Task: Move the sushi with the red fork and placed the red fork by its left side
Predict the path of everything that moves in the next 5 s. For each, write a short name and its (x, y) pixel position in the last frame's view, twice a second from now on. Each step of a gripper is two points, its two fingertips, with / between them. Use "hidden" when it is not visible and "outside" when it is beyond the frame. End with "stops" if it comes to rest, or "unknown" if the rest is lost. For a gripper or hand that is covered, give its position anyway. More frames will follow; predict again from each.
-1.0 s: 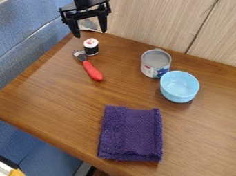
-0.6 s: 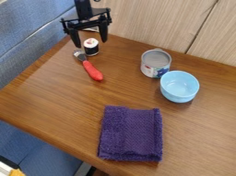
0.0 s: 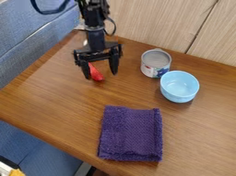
red-handled fork: (88, 65) (88, 65) (90, 65) (90, 61) (87, 42) (91, 36) (98, 39) (103, 49) (107, 56) (111, 65) (112, 70)
sushi roll: (91, 47) (91, 47) (92, 47) (93, 47) (93, 47) (93, 47) (93, 47) (93, 49) (96, 53) (101, 58) (105, 64)
black robot gripper: (88, 79)/(115, 74) (90, 84)/(113, 80) (91, 81)/(109, 79) (91, 76)/(106, 74) (88, 57)/(103, 55) (91, 51)/(107, 48) (99, 52)/(114, 50) (103, 65)/(118, 62) (107, 71)/(123, 69) (109, 81)/(126, 80) (110, 88)/(127, 87)

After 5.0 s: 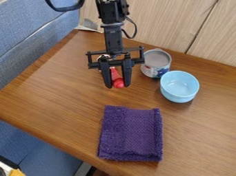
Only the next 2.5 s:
red-handled fork: (112, 70) (111, 77) (111, 65) (98, 68) (86, 71) (76, 73)
sushi roll: (105, 64) (105, 69) (107, 71) stops
black robot gripper: (110, 88)/(127, 87) (107, 96)/(125, 95) (105, 85)/(124, 83) (91, 87)/(111, 86) (77, 89)/(99, 88) (65, 91)/(88, 89)

